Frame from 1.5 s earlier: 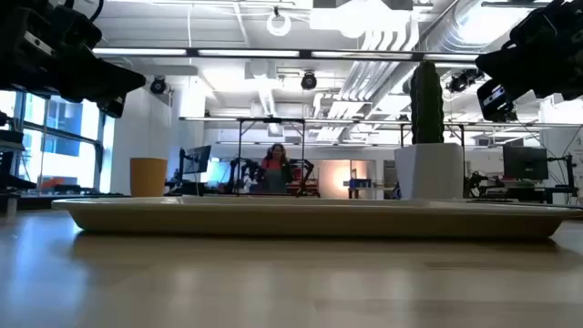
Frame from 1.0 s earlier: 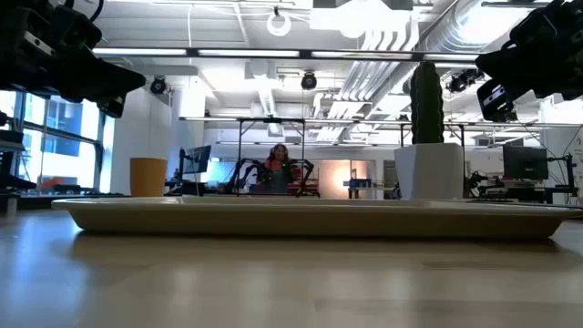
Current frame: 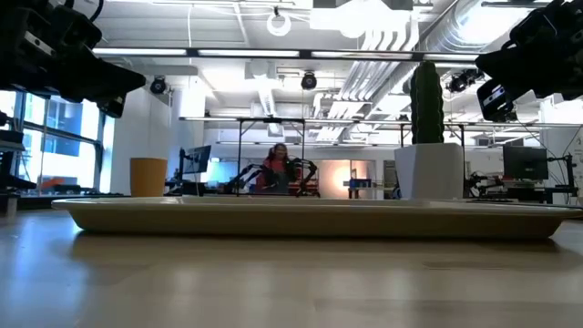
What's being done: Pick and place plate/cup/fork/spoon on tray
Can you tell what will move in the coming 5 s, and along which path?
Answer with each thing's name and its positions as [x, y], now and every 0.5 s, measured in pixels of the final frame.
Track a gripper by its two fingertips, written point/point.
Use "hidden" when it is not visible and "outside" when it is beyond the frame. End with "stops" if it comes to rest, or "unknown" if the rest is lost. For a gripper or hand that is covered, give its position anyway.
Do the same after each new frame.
robot's left gripper: [145, 80]/[145, 80] [145, 80]/[145, 80] [157, 67]/[156, 67] [145, 55]/[145, 54] [169, 7]/[169, 6] outside [275, 5]/outside [324, 9]/outside [346, 10]/outside [489, 78]/[536, 20] outside
robot's right gripper: [479, 63]/[479, 63] [479, 63]/[479, 63] [479, 63]/[479, 63] [479, 63]/[479, 63] [458, 77]/[458, 77] [445, 84]/[445, 84] [446, 70]/[446, 70] [446, 69]/[445, 83] [422, 80]/[428, 91] [511, 91]/[510, 97] [548, 84]/[544, 93]

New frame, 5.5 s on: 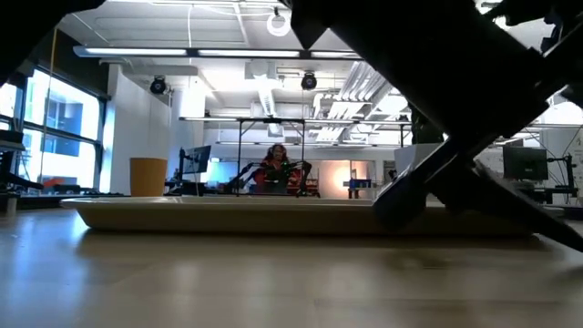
orange plate: hidden hidden hidden hidden hidden [366, 149] [319, 178] [304, 195] stops
robot's left gripper: outside outside outside outside [549, 102]/[550, 101] [305, 117]/[305, 117] [253, 171]/[253, 171] [242, 171]/[247, 169] [193, 127]/[200, 126] [154, 136]/[166, 136] [166, 143]/[175, 143]
robot's right gripper: [561, 77]/[556, 87] [557, 78]/[553, 87] [555, 78]/[551, 87] [564, 74]/[558, 84] [556, 69]/[550, 79] [501, 69]/[503, 78] [457, 78]/[464, 84] [426, 79]/[437, 87] [422, 90]/[435, 98] [419, 108]/[433, 115] [420, 109]/[434, 116]

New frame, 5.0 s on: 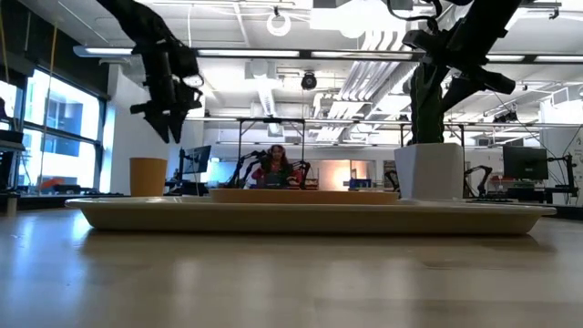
orange cup: [148, 180] [149, 180] [155, 179] [160, 179] [202, 147] [219, 162] [220, 176] stops
robot's left gripper: [166, 143]/[175, 143] [145, 161]/[150, 163] [149, 171]/[151, 172] [155, 165]/[155, 165] [193, 123]/[193, 123] [212, 157]/[212, 157] [211, 161]/[214, 161] [210, 116]/[219, 115] [245, 81]/[251, 77] [243, 72]/[247, 67] [227, 93]/[231, 88]
robot's right gripper: [420, 109]/[434, 116] [420, 110]/[434, 117] [421, 110]/[434, 117] [422, 110]/[435, 117] [422, 111]/[434, 117] [422, 108]/[434, 115] [410, 96]/[421, 104] [405, 91]/[414, 100] [375, 62]/[383, 74] [339, 105]/[348, 114] [320, 158]/[328, 160]

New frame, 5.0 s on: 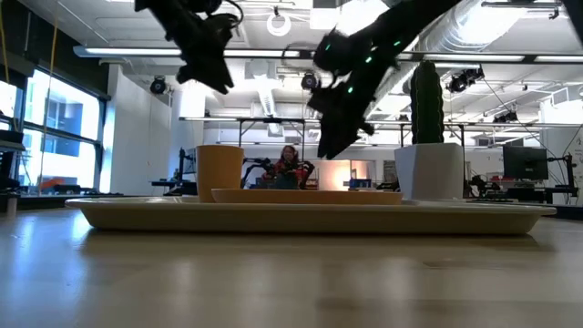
robot's left gripper: [227, 93]/[231, 88] [204, 73]/[209, 68] [201, 72]/[207, 68] [199, 74]/[205, 70] [200, 78]/[206, 74] [204, 91]/[210, 89] [205, 91]/[211, 88] [205, 91]/[211, 88] [206, 90]/[212, 87] [205, 90]/[211, 87] [206, 102]/[212, 100]
robot's right gripper: [320, 158]/[328, 160] [317, 196]/[316, 196] [322, 210]/[320, 210] [330, 212]/[330, 212] [313, 209]/[313, 208] [329, 209]/[329, 209] [331, 180]/[331, 180] [315, 179]/[316, 179] [323, 203]/[324, 204] [326, 215]/[326, 215] [331, 213]/[331, 213]

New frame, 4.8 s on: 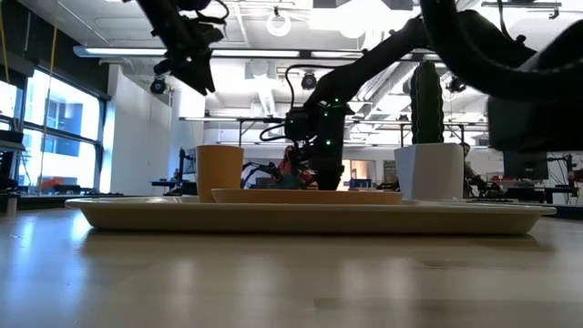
metal fork: hidden hidden [338, 160] [359, 147] [393, 152] [425, 179] [437, 202] [438, 207] stops
robot's left gripper: [207, 95]/[213, 92] [205, 104]/[211, 102] [204, 105]/[210, 103] [200, 112]/[207, 110] [221, 107]/[228, 103] [217, 99]/[224, 94] [196, 90]/[203, 86] [179, 82]/[186, 78] [166, 76]/[174, 71] [56, 133]/[63, 125] outside
robot's right gripper: [329, 216]/[329, 216] [336, 195]/[336, 195] [334, 165]/[334, 165] [343, 146]/[343, 146] [392, 147]/[392, 147] [425, 179]/[425, 179] [436, 206]/[436, 206] [429, 208]/[436, 210] [412, 174]/[425, 181] [415, 150]/[425, 160] [415, 149]/[424, 159]

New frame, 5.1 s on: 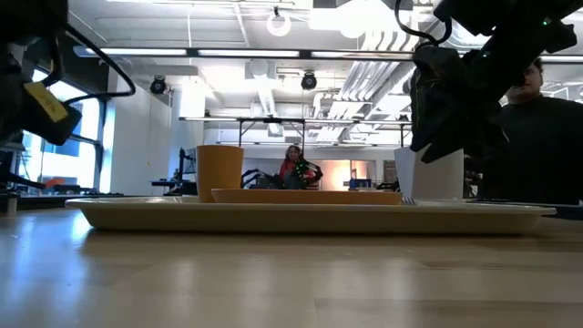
metal spoon: hidden hidden hidden [282, 79] [366, 71] [387, 75] [387, 81] [387, 88] [391, 84] [391, 99] [430, 156]
robot's left gripper: outside outside [16, 116]/[16, 116] [237, 67]/[237, 67] [340, 59]/[340, 58] [356, 75]/[356, 75] [354, 77]/[354, 77] [353, 78]/[353, 78] [361, 75]/[361, 75] [360, 81]/[362, 77] [344, 103]/[353, 91]
robot's right gripper: [416, 149]/[425, 159] [416, 148]/[425, 159] [397, 118]/[405, 134] [373, 61]/[376, 83] [359, 63]/[362, 82] [372, 87]/[375, 100] [373, 76]/[375, 88] [362, 77]/[365, 89] [363, 81]/[364, 87] [367, 95]/[367, 95] [414, 154]/[414, 154]

